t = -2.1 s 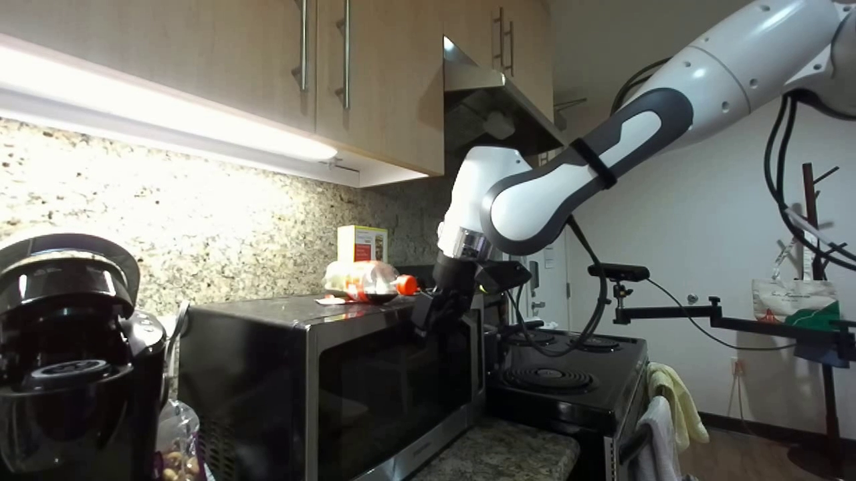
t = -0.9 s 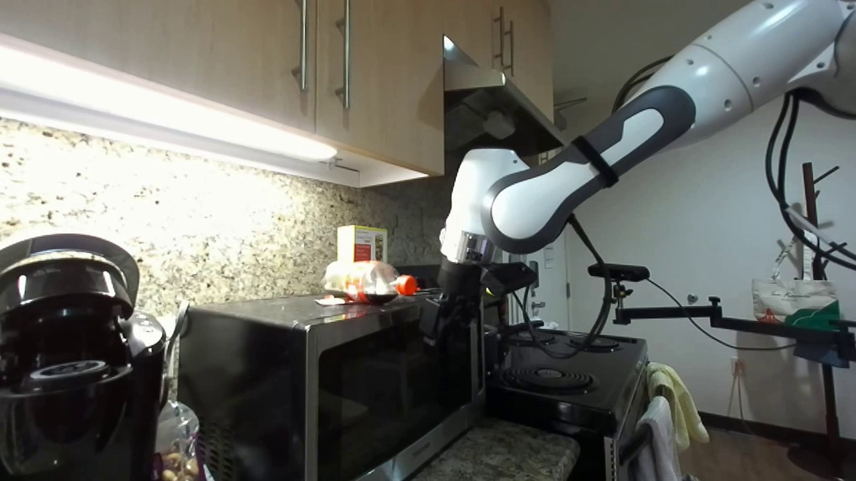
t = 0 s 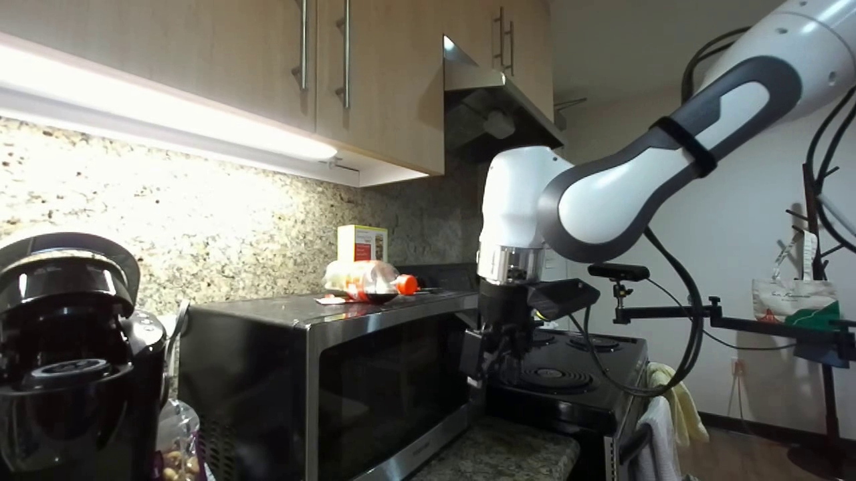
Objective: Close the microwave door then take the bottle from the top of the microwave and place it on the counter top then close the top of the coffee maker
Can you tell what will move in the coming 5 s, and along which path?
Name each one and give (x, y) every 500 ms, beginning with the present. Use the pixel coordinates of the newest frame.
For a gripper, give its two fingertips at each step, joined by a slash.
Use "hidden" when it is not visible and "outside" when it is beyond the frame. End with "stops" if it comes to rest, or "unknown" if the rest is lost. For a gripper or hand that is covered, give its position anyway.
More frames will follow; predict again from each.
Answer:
plastic soda bottle with red label: (366, 281) (366, 281) (366, 281) (366, 281) (366, 281) (366, 281) (366, 281) (360, 281) (357, 277) (380, 293) (406, 311)
gripper: (511, 382)/(478, 402) (526, 328)/(486, 346) (528, 308)/(488, 326) (501, 272)/(463, 284) (453, 244)/(419, 248) (420, 261)/(384, 259) (421, 278)/(385, 280) (401, 295)/(382, 297) (400, 294)/(386, 295) (448, 275)/(437, 279) (504, 287)/(501, 298)

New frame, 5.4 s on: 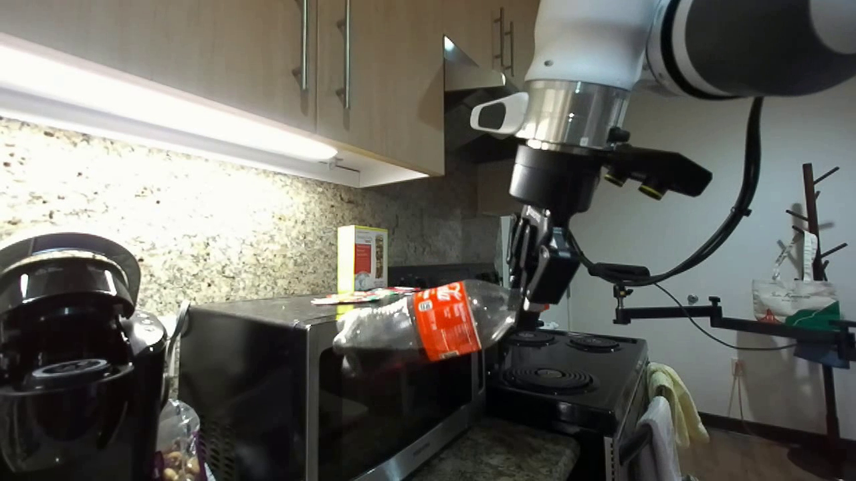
plastic soda bottle with red label: (427, 326) (402, 357) (376, 394) (354, 467) (370, 477) hidden hidden hidden hidden hidden hidden
gripper: (516, 310)/(523, 326) (511, 333)/(526, 352) (450, 352)/(465, 371) (421, 431)/(441, 449) (425, 445)/(447, 462) outside outside outside outside outside (394, 467)/outside

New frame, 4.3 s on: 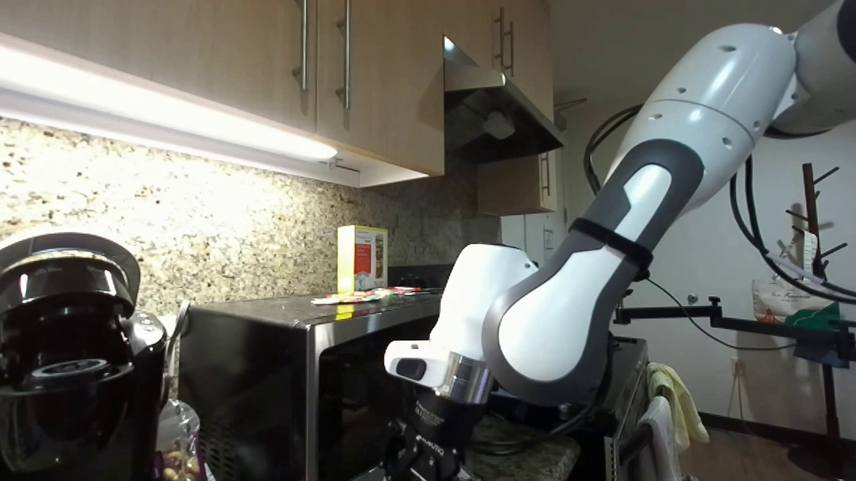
gripper: outside outside (420, 440)/outside (461, 392)/(507, 460) (490, 392)/(533, 451) (458, 348)/(500, 395) (467, 347)/(508, 393) (435, 291)/(457, 338) (302, 258)/(271, 321) (294, 255)/(261, 317) (277, 204)/(280, 260)

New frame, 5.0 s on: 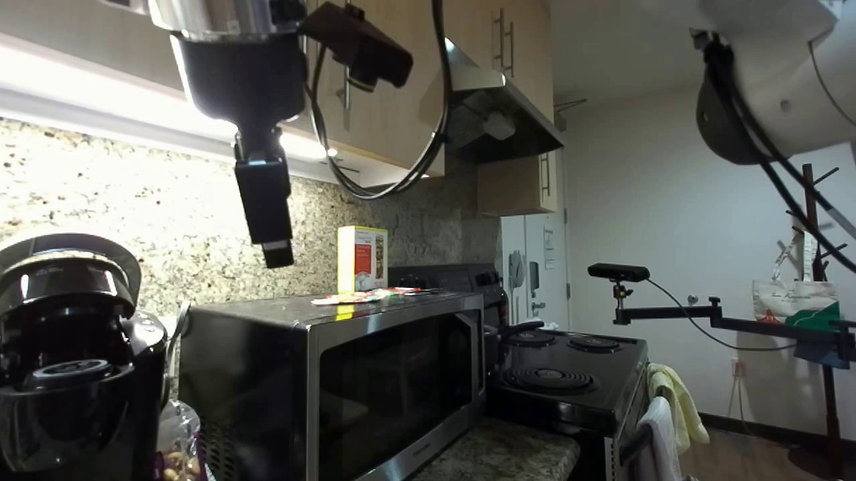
black and silver coffee maker lid: (64, 282) (64, 282) (64, 282) (64, 282) (64, 282) (64, 282) (64, 282) (64, 282) (64, 284) (65, 291) (65, 304)
gripper: (277, 204)/(280, 260) (154, 181)/(183, 243) (99, 157)/(132, 224) (28, 150)/(41, 225) (36, 203)/(45, 268) (62, 230)/(88, 290) (58, 232)/(82, 293) (60, 231)/(87, 293) (46, 244)/(73, 308) outside outside/(27, 318)

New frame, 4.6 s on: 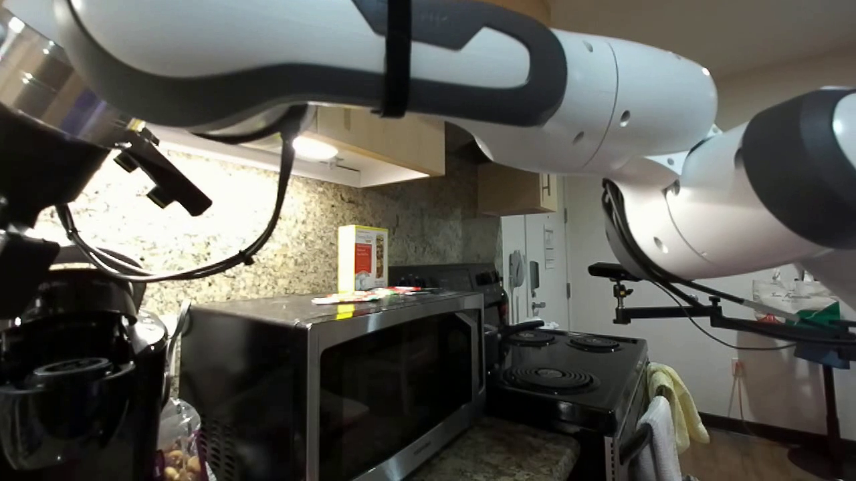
black and silver coffee maker lid: (66, 293) (65, 307) (65, 322) (64, 334) stops
gripper: outside (15, 252)/(51, 316) (71, 278)/(103, 335) outside (11, 286)/(30, 349) (51, 277)/(68, 335) (77, 314)/(94, 368) (71, 305)/(87, 361) (53, 254)/(67, 316) (103, 273)/(118, 329) (115, 299)/(128, 354)

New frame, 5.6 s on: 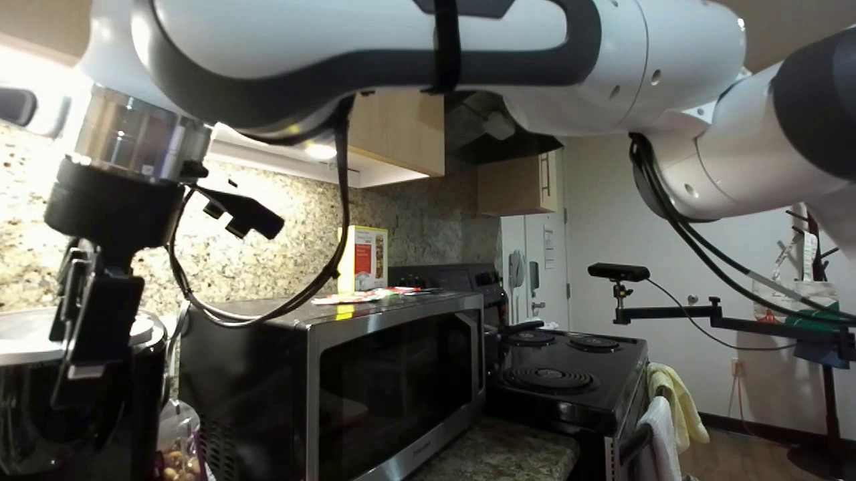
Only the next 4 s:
gripper: (68, 342)/(73, 401) (84, 329)/(95, 388) (138, 232)/(176, 289) (68, 148)/(138, 222) (200, 127)/(239, 190) (398, 167)/(448, 189) (582, 208)/(651, 206) (676, 183)/(738, 164) (667, 180)/(714, 160)

